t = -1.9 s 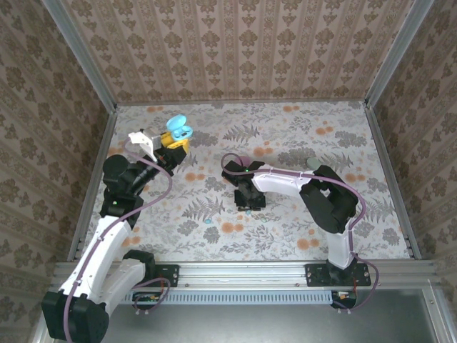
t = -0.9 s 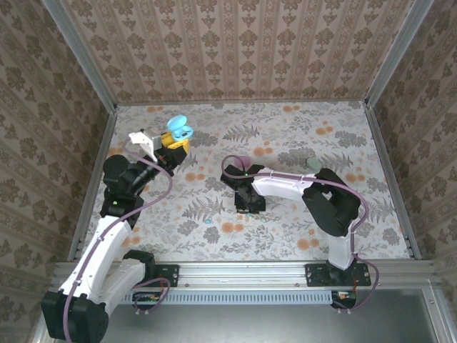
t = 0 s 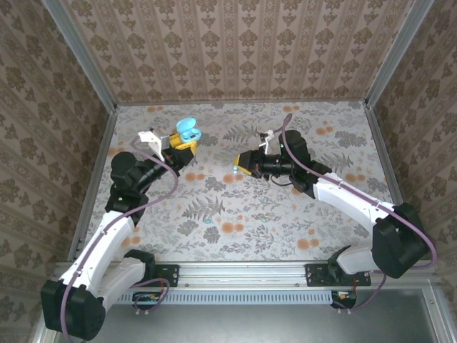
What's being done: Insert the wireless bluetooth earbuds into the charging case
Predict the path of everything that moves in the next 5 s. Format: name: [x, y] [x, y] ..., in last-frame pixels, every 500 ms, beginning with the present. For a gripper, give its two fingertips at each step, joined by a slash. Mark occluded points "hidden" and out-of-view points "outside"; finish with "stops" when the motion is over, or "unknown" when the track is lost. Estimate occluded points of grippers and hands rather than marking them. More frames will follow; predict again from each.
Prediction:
blue charging case: [189, 130] [202, 137] [214, 146] [216, 145] [218, 145] [218, 145] [218, 143] [216, 140] [213, 137] [197, 132] [182, 128]
blue earbud: [235, 169] [233, 164] [234, 151] [228, 151] [223, 151] [222, 150] [221, 149] [220, 146] [218, 141] [203, 136] [188, 131]
robot's left gripper: [189, 137]/[194, 141] [201, 144]/[206, 149] [213, 152]/[216, 158] [217, 151]/[220, 158] [218, 151]/[220, 158] [218, 151]/[220, 158] [217, 149]/[220, 156] [217, 148]/[220, 154] [212, 143]/[216, 149] [197, 136]/[202, 142] [182, 135]/[188, 141]
robot's right gripper: [233, 163]/[235, 165] [233, 156]/[234, 159] [233, 143]/[235, 145] [229, 141]/[231, 142] [224, 141]/[226, 141] [224, 141]/[227, 141] [223, 141]/[226, 141] [223, 140]/[229, 139] [240, 136]/[248, 136] [234, 152]/[242, 155] [207, 205]/[216, 205]

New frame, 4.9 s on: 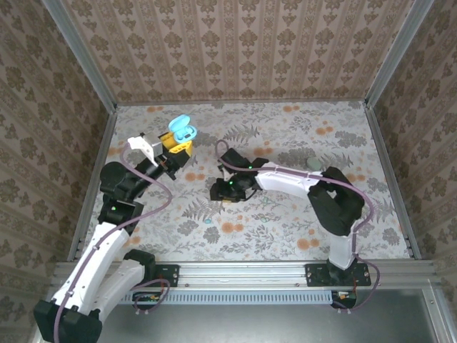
blue charging case: [183, 128] [181, 128] [181, 128] [181, 128] [181, 128] [182, 128] [182, 128] [183, 127] [191, 129] [212, 134] [217, 136]
blue earbud: [189, 131] [186, 131] [186, 131] [187, 131] [187, 131] [188, 131] [188, 130] [189, 130] [197, 132] [217, 138] hidden
robot's left gripper: [183, 135]/[189, 141] [181, 134]/[187, 140] [181, 134]/[187, 140] [181, 134]/[187, 140] [182, 134]/[188, 140] [182, 134]/[188, 140] [183, 134]/[189, 140] [183, 134]/[189, 140] [187, 134]/[193, 140] [211, 141]/[215, 146] [221, 143]/[225, 150]
robot's right gripper: [213, 199]/[222, 200] [196, 211]/[204, 209] [202, 221]/[208, 217] [206, 223]/[212, 218] [203, 222]/[210, 217] [199, 219]/[206, 214] [202, 221]/[210, 217] [205, 219]/[210, 217] [221, 211]/[225, 210] [250, 155]/[253, 156] [225, 137]/[228, 138]

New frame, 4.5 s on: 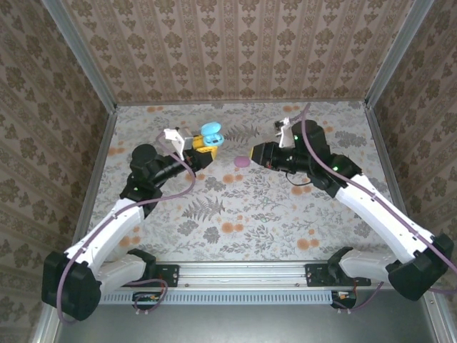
blue charging case: [212, 134] [217, 136] [222, 138] [223, 139] [223, 139] [222, 138] [222, 138] [223, 138] [225, 141] [230, 144] [232, 145]
blue earbud: [217, 138] hidden hidden hidden hidden hidden hidden hidden [231, 146] [234, 148] hidden
robot's left gripper: [211, 141]/[216, 146] [221, 143]/[225, 150] [223, 144]/[226, 151] [222, 144]/[226, 150] [221, 143]/[225, 149] [221, 142]/[225, 148] [221, 142]/[225, 148] [220, 141]/[224, 148] [220, 142]/[224, 149] [230, 150]/[233, 158] [230, 148]/[233, 156]
robot's right gripper: [249, 154]/[253, 155] [224, 137]/[227, 138] [216, 136]/[220, 137] [215, 139]/[219, 139] [214, 137]/[218, 137] [212, 136]/[218, 136] [212, 134]/[218, 134] [213, 132]/[219, 132] [234, 128]/[241, 128] [231, 118]/[239, 121] [230, 136]/[238, 139]

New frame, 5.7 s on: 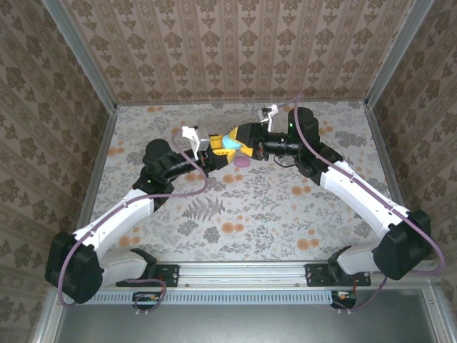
blue charging case: [231, 142] [235, 144] [250, 147] [246, 163] [237, 175] stops
robot's left gripper: [231, 142]/[234, 150] [230, 141]/[234, 149] [219, 136]/[234, 157] [196, 135]/[217, 148] [193, 136]/[215, 148] [193, 137]/[215, 148] [195, 138]/[216, 147] [198, 141]/[218, 149] [201, 143]/[220, 151] stops
robot's right gripper: [230, 136]/[235, 144] [232, 137]/[234, 141] [252, 141]/[254, 145] [252, 168]/[256, 172] [237, 170]/[242, 175] [242, 170]/[252, 176] [308, 147]/[319, 156] [310, 150]/[322, 156] [307, 155]/[319, 160] [303, 164]/[316, 167] [304, 168]/[316, 169]

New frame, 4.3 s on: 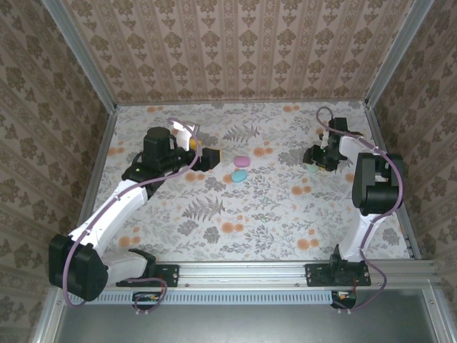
mint green charging case: [312, 166] hidden hidden hidden hidden [271, 146] hidden hidden hidden hidden [246, 133]
robot's left gripper: [201, 143]/[220, 152] [201, 143]/[220, 152] [201, 143]/[220, 151] [201, 143]/[220, 151] [202, 141]/[220, 148] [221, 139]/[226, 140] [241, 140]/[245, 142] [248, 144]/[253, 147] [252, 149]/[254, 151] [243, 137]/[245, 137] [243, 134]/[245, 133]
robot's right gripper: [305, 162]/[317, 167] [302, 168]/[315, 169] [304, 169]/[316, 170] [304, 168]/[315, 168] [296, 165]/[306, 164] [260, 155]/[267, 147] [252, 159]/[258, 149] [248, 157]/[254, 147] [247, 156]/[254, 146] [251, 165]/[263, 148] [247, 145]/[257, 128]

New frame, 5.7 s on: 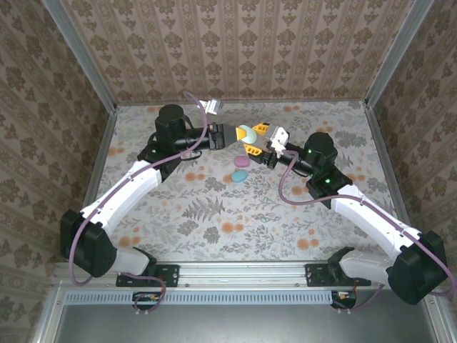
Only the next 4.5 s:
mint green charging case: [247, 134] [247, 134] [242, 145] [238, 153] stops
robot's left gripper: [244, 135]/[245, 134] [244, 135]/[245, 134] [229, 138]/[236, 154] [228, 148]/[231, 168] [233, 150]/[235, 166] [234, 152]/[236, 164] stops
robot's right gripper: [244, 144]/[252, 130] [245, 143]/[251, 131] [244, 149]/[247, 139] [242, 160]/[242, 151] [241, 160]/[242, 151] [240, 159]/[241, 150] [239, 159]/[240, 150] [239, 161]/[240, 152] [240, 161]/[240, 152] [240, 163]/[242, 147]

